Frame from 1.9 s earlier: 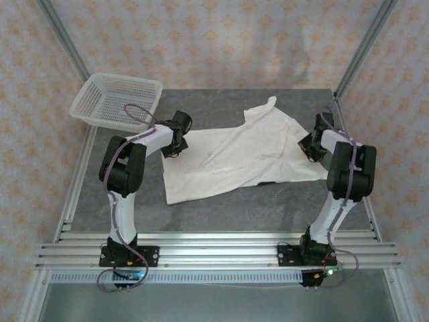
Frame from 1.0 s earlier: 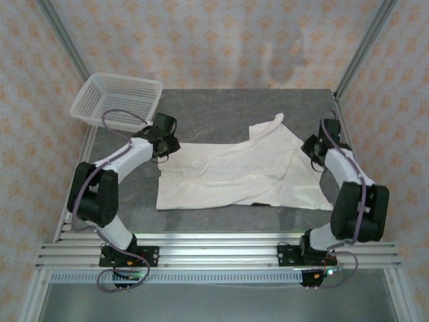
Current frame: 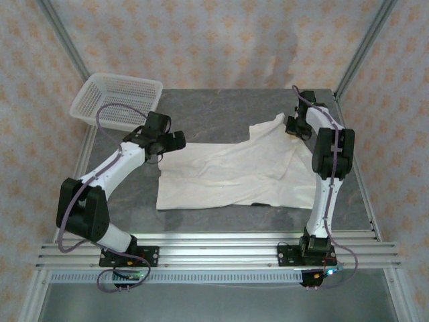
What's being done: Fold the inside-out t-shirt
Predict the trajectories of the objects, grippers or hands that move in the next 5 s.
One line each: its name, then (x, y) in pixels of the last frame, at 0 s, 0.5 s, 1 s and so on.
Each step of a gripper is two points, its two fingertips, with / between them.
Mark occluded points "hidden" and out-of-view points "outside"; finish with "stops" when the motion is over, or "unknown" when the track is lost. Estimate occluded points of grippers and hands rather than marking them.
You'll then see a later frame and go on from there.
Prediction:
white t-shirt: (247, 172) (247, 172) (246, 172) (246, 171) (245, 171) (244, 172) (248, 178) (249, 182) stops
robot's left gripper: (158, 145)/(180, 140) (156, 144)/(171, 139) (154, 148)/(166, 143) (161, 145)/(161, 145) (158, 139)/(158, 139) (156, 143)/(156, 143) (158, 154)/(158, 154) (160, 175)/(161, 174) (152, 166)/(162, 160) (150, 165)/(167, 158) (150, 168)/(166, 161)
robot's right gripper: (291, 133)/(292, 134) (292, 134)/(292, 134) (292, 135)/(292, 135) (294, 134)/(294, 134) (304, 132)/(304, 132) (312, 141)/(312, 141) (318, 138)/(318, 138) (311, 172)/(313, 175) (306, 140)/(315, 149) (295, 143)/(304, 149) (303, 142)/(303, 142)

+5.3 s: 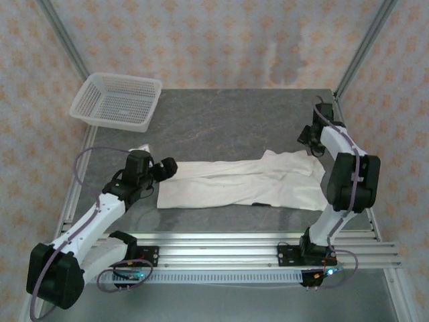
robot's left gripper: (155, 170)/(173, 163) (181, 170)/(201, 171) (179, 170)/(200, 170) stops
robot's right gripper: (304, 140)/(313, 146) (299, 144)/(307, 148) (299, 146)/(307, 150) (300, 147)/(303, 149) (304, 150)/(304, 150) (301, 146)/(310, 151) (300, 149)/(304, 151) (304, 149)/(304, 149) (302, 186)/(302, 186) (284, 166)/(293, 172) (273, 140)/(283, 143)

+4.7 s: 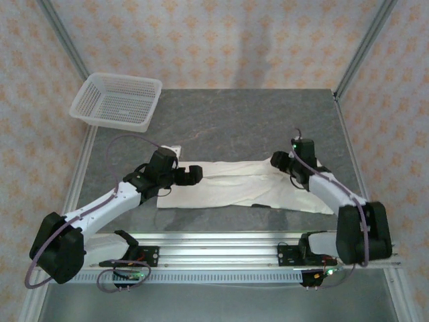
white t-shirt: (248, 184) (248, 184) (248, 184) (248, 184) (247, 184) (247, 184) (247, 184) (247, 184) (246, 183) (239, 178) (237, 176)
robot's left gripper: (179, 171)/(200, 171) (177, 171)/(198, 171) (180, 171)/(201, 172) (181, 171)/(201, 172) (180, 173)/(201, 174) (181, 174)/(201, 175) (181, 175)/(201, 175) (192, 178)/(192, 178) (198, 169)/(198, 169) (210, 124)/(210, 124) (205, 121)/(205, 121)
robot's right gripper: (275, 158)/(284, 162) (272, 146)/(281, 150) (275, 156)/(276, 156) (277, 153)/(277, 153) (269, 186)/(277, 191) (291, 164)/(293, 166) (283, 194)/(285, 195) (292, 169)/(292, 169) (291, 175)/(291, 175) (266, 197)/(266, 197) (273, 184)/(273, 184)

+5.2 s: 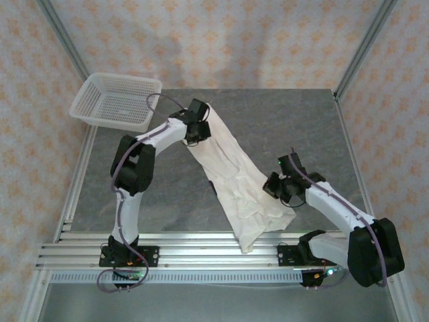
white t-shirt: (237, 176) (235, 170) (218, 161) stops
robot's left gripper: (202, 136)/(202, 136) (210, 121)/(210, 121) (208, 109)/(210, 108) (169, 124)/(179, 119) (179, 202)/(191, 196) (187, 211)/(199, 203) (182, 206)/(195, 200) (182, 207)/(193, 202) (197, 204)/(205, 200) (196, 203)/(208, 196) (199, 192)/(206, 187)
robot's right gripper: (266, 189)/(266, 189) (250, 196)/(250, 196) (229, 182)/(230, 183) (250, 189)/(262, 196) (239, 200)/(250, 205) (236, 196)/(244, 201) (237, 197)/(244, 201) stops

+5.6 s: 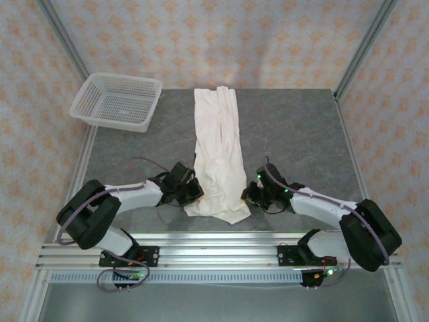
white t-shirt: (219, 160) (218, 169) (215, 159) (216, 142) (219, 128) (219, 132) (219, 137) (220, 146) (225, 176) stops
robot's left gripper: (202, 194)/(202, 194) (194, 211)/(194, 211) (187, 173)/(187, 173) (191, 132)/(191, 132) (199, 116)/(204, 112) (178, 122)/(188, 116) (193, 153)/(200, 149) (197, 174)/(197, 174) (184, 189)/(195, 184) (196, 184)/(205, 179) (206, 182)/(206, 182)
robot's right gripper: (242, 197)/(243, 197) (251, 206)/(251, 206) (244, 171)/(244, 171) (239, 126)/(239, 126) (239, 105)/(244, 110) (249, 133)/(257, 139) (236, 145)/(240, 148) (243, 169)/(243, 169) (256, 173)/(265, 179) (248, 170)/(255, 174) (247, 165)/(247, 165)

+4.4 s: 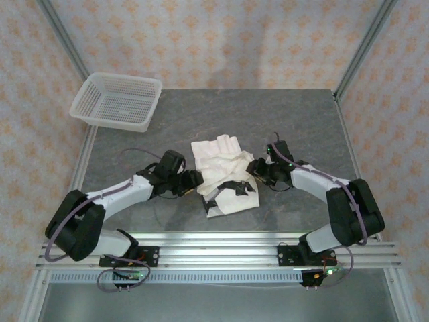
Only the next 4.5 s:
white t-shirt: (225, 176) (225, 176) (225, 175) (224, 171) (224, 171) (224, 171) (224, 171) (220, 159) (212, 138) (210, 174)
robot's left gripper: (193, 187)/(202, 182) (202, 184)/(207, 182) (203, 157)/(203, 157) (180, 145)/(187, 137) (182, 149)/(193, 142) (193, 147)/(202, 141) (207, 142)/(207, 142) (205, 121)/(206, 121) (201, 137)/(202, 137) (184, 175)/(185, 174)
robot's right gripper: (249, 170)/(256, 175) (247, 165)/(247, 165) (240, 142)/(240, 142) (243, 121)/(248, 127) (240, 135)/(247, 139) (227, 137)/(234, 140) (226, 142)/(226, 142) (232, 122)/(233, 122) (229, 133)/(230, 133) (229, 161)/(229, 161)

